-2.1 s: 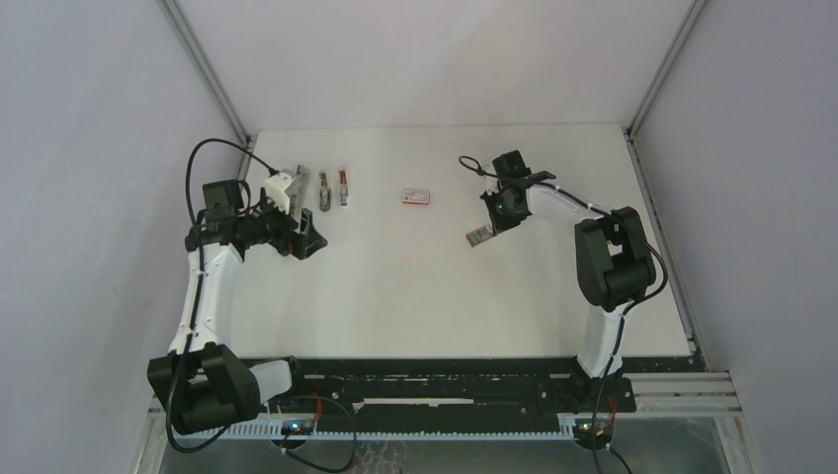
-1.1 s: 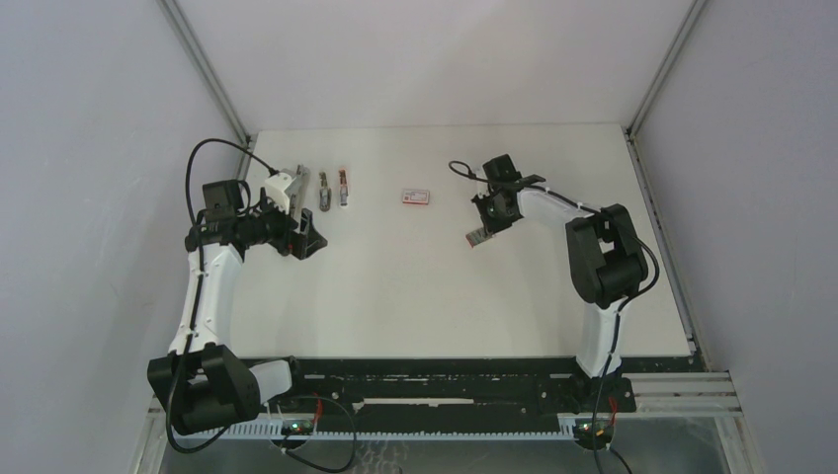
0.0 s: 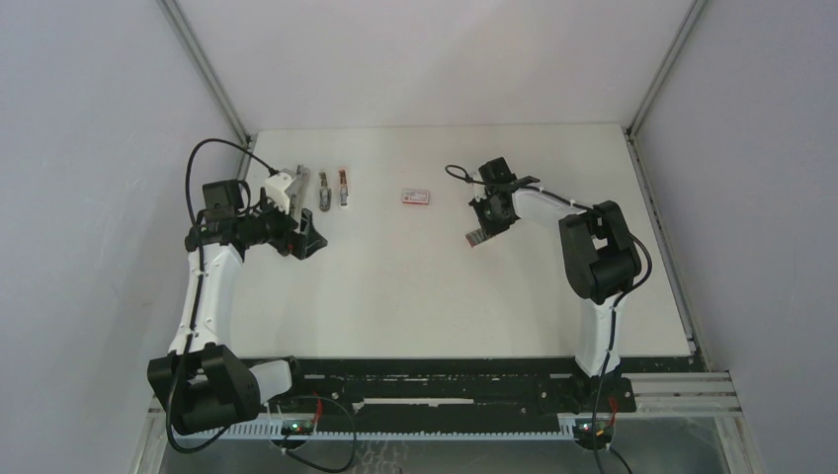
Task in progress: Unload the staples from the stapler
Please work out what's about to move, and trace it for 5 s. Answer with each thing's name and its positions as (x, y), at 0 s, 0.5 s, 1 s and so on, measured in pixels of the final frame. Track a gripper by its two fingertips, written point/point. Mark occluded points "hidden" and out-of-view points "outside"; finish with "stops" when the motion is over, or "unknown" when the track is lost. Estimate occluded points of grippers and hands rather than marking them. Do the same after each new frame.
red and white staple box sleeve: (415, 196) (415, 196) (415, 196) (415, 196) (415, 196) (415, 196) (415, 196) (414, 198) (413, 215) (417, 248) (416, 254)
robot's left gripper: (300, 225)/(326, 241) (300, 225)/(326, 241) (300, 225)/(326, 241) (301, 224)/(327, 240) (326, 208)/(351, 227) (334, 202)/(359, 216) (350, 196)/(371, 204) (350, 203)/(368, 219) (340, 210)/(357, 227) (329, 215)/(350, 232) (328, 212)/(351, 228)
robot's right gripper: (486, 237)/(486, 237) (485, 236)/(486, 236) (487, 223)/(493, 220) (495, 202)/(526, 180) (490, 213)/(513, 186) (458, 172)/(482, 162) (436, 167)/(456, 176) (411, 168)/(427, 179) (388, 190)/(402, 202) (384, 234)/(400, 244) (407, 190)/(425, 172)

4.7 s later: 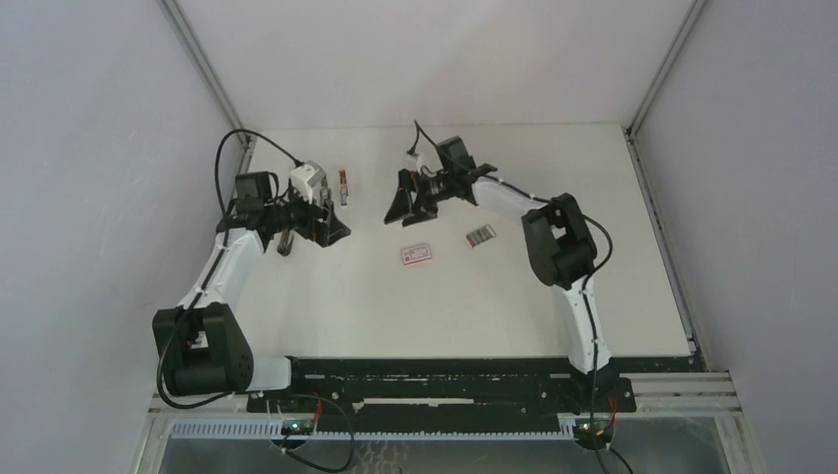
robot's left gripper: (327, 215)/(350, 230) (340, 215)/(362, 233) (360, 228)/(378, 248) (363, 231)/(380, 252) (366, 229)/(383, 247) (374, 234)/(392, 244) (380, 237)/(397, 245) (382, 240)/(399, 245) stops
robot's right gripper: (387, 220)/(403, 223) (452, 176)/(469, 145) (497, 235)/(492, 199) (492, 238)/(480, 211) (485, 252)/(471, 229) (484, 250)/(473, 229) stops

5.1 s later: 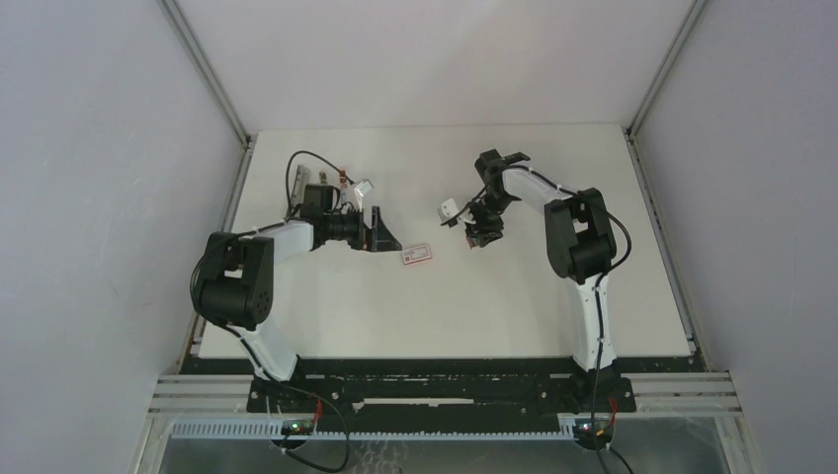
small tray of staples: (481, 237) (465, 241) (455, 243) (448, 245) (444, 247) stops
robot's left gripper: (385, 244)/(402, 246) (388, 246)/(403, 247) (390, 250)/(404, 249) (394, 252)/(408, 250) (398, 254)/(411, 253) (400, 256)/(413, 254) stops
robot's right gripper: (480, 246)/(475, 235) (463, 249)/(460, 238) (453, 251)/(452, 239) (447, 253)/(446, 241) (443, 256)/(441, 244) (441, 257)/(440, 244) (441, 256)/(439, 244) (439, 254)/(437, 242) (438, 257)/(436, 245) stops

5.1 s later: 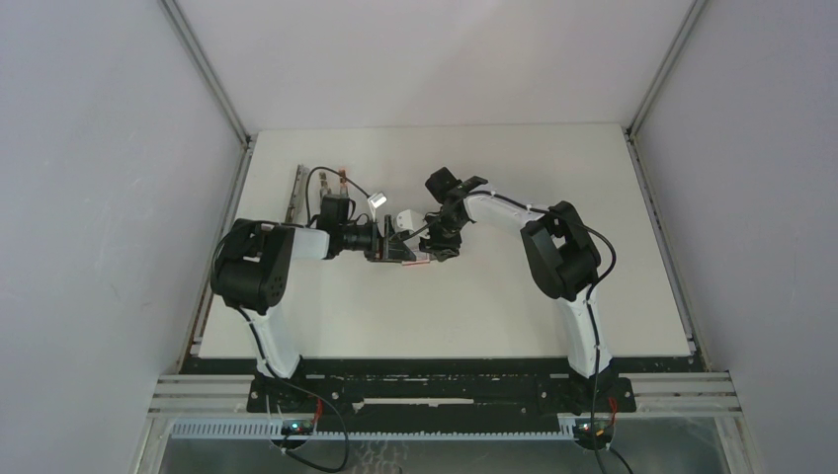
robot's right gripper: (438, 260)/(436, 249) (438, 261)/(436, 248) (438, 264)/(435, 247) (438, 257)/(436, 236) (449, 240)/(456, 224) (453, 252)/(464, 248) (450, 244)/(462, 242) (449, 248)/(462, 248) (447, 250)/(459, 250) (443, 252)/(455, 252) (441, 253)/(452, 253)

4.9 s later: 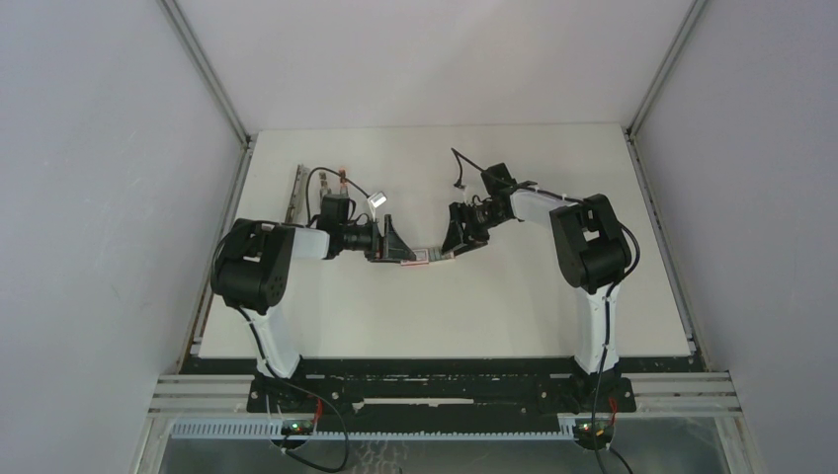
robot's right gripper: (441, 253)/(453, 253) (443, 254)/(454, 255) (453, 244)/(461, 229) (445, 257)/(442, 235) (439, 264)/(436, 242) (434, 267)/(432, 245) (434, 267)/(432, 248) stops

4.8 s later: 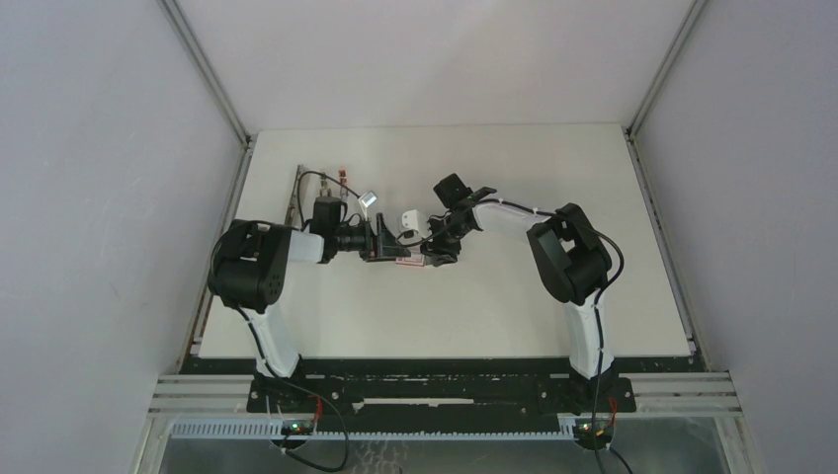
robot's left gripper: (399, 256)/(410, 253) (399, 256)/(410, 253) (399, 256)/(410, 252) (399, 256)/(410, 252) (399, 256)/(410, 252) (397, 255)/(408, 250) (394, 253)/(406, 248) (389, 253)/(403, 248) (381, 248)/(396, 242) (383, 251)/(400, 246) (389, 252)/(406, 248)
robot's right gripper: (433, 265)/(432, 252) (433, 264)/(432, 252) (432, 264)/(432, 252) (431, 263)/(432, 251) (428, 262)/(429, 250) (428, 264)/(429, 246) (433, 248)/(442, 233) (439, 257)/(451, 249) (435, 258)/(446, 253) (432, 261)/(444, 258) (426, 261)/(438, 259)

